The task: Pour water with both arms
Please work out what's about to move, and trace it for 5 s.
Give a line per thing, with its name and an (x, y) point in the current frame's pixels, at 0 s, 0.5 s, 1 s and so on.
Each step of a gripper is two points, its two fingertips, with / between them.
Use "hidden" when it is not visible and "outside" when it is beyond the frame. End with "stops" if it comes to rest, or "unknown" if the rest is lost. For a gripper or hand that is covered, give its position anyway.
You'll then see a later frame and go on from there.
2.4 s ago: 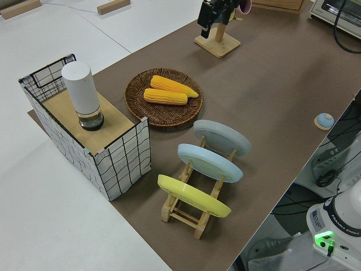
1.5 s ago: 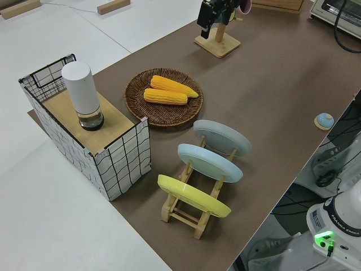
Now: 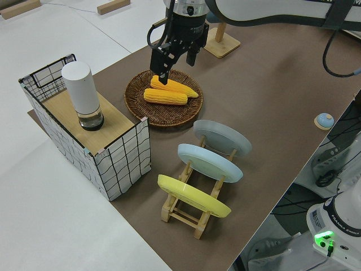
robot's left gripper: (188, 68)/(161, 86) (178, 80)/(147, 99) (151, 84)/(119, 105) (125, 88)/(93, 108) (106, 83)/(75, 105) (109, 85)/(77, 103) (100, 92)/(69, 110) (95, 91)/(65, 110) (95, 88)/(66, 106) (89, 92)/(70, 104) (89, 92)/(70, 104)
robot's right gripper: outside (294, 3)/(287, 10) (285, 2)/(279, 12) (271, 4)/(265, 13) outside/(255, 4) outside/(250, 3) outside outside outside outside outside

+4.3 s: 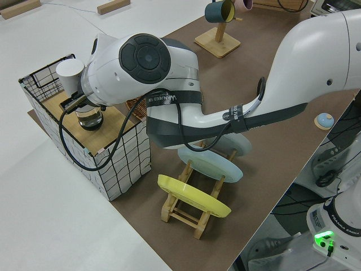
clear water bottle with white sleeve: (80, 95) (80, 94) (80, 88) (83, 73) (91, 48) (115, 37) (145, 30) (173, 24) (194, 27) (203, 31) (213, 35)
pink mug: (243, 2) (243, 0) hidden hidden hidden hidden hidden (293, 49) (286, 68) (268, 78) (256, 82)
robot's left gripper: (93, 90)/(67, 107) (89, 92)/(70, 105) (88, 90)/(70, 103) (89, 72)/(71, 86) (97, 55)/(78, 69) (116, 29)/(98, 42) (147, 24)/(131, 37) (174, 21)/(161, 33) (195, 24)/(184, 35) (210, 27)/(200, 37) (210, 35)/(200, 44)
robot's right gripper: outside outside outside outside outside outside outside (300, 35)/(300, 36) (298, 56)/(297, 56) (278, 70)/(278, 71) (268, 73)/(267, 73)

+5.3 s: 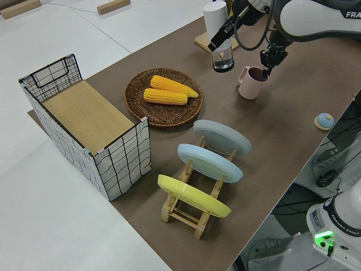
clear water bottle with white sleeve: (219, 37) (229, 44) (239, 51) (250, 58) (261, 64) (272, 70) (275, 73) (276, 75) (277, 77) (277, 79) (276, 80)
robot's left gripper: (220, 38)/(210, 48) (230, 42)/(221, 51) (239, 52)/(230, 60) (261, 64)/(252, 71) (273, 65)/(263, 72) (277, 70)/(267, 77) (276, 77)/(267, 84) (279, 76)/(269, 83) (280, 79)/(270, 85) (279, 85)/(270, 91) (280, 84)/(270, 90)
robot's right gripper: (266, 74)/(264, 75) (268, 70)/(257, 69) (288, 23)/(271, 18) outside outside outside outside outside stops

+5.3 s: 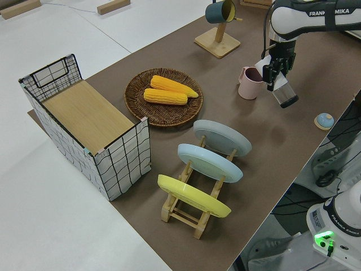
clear water bottle with white sleeve: (276, 81) (277, 81) (278, 80) (278, 79) (278, 77) (278, 76) (276, 78) (268, 78) (260, 77) (228, 68) (192, 57)
robot's left gripper: (281, 85)/(271, 92) (282, 86)/(272, 92) (282, 84)/(273, 90) (284, 80)/(275, 87) (284, 80)/(275, 86) (282, 78)/(273, 84) (279, 80)/(270, 87) (277, 80)/(268, 87) (263, 78)/(255, 87) (229, 71)/(222, 81) (195, 58)/(187, 69)

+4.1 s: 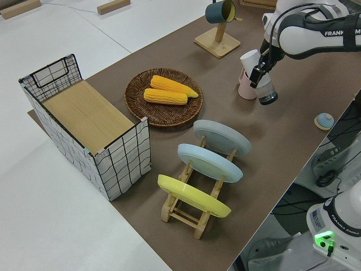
clear water bottle with white sleeve: (259, 77) (223, 67) (187, 56) (151, 46) (120, 47) (101, 52) (95, 60) (90, 69) (87, 80) (86, 91) (86, 98)
robot's left gripper: (258, 78)/(250, 86) (224, 70)/(217, 80) (190, 55)/(182, 66) (155, 47)/(145, 58) (125, 39)/(112, 50) (106, 54)/(88, 67) (95, 62)/(74, 74) (96, 65)/(75, 77) (94, 79)/(74, 92) (94, 89)/(74, 102) (95, 96)/(76, 109)

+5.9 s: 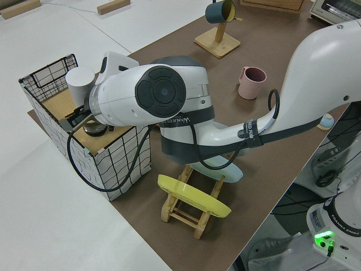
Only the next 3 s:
robot's left gripper: (98, 99)/(69, 119) (99, 95)/(70, 116) (103, 89)/(74, 108) (111, 100)/(82, 121) (135, 86)/(107, 107) (192, 46)/(170, 61) (235, 25)/(215, 35)

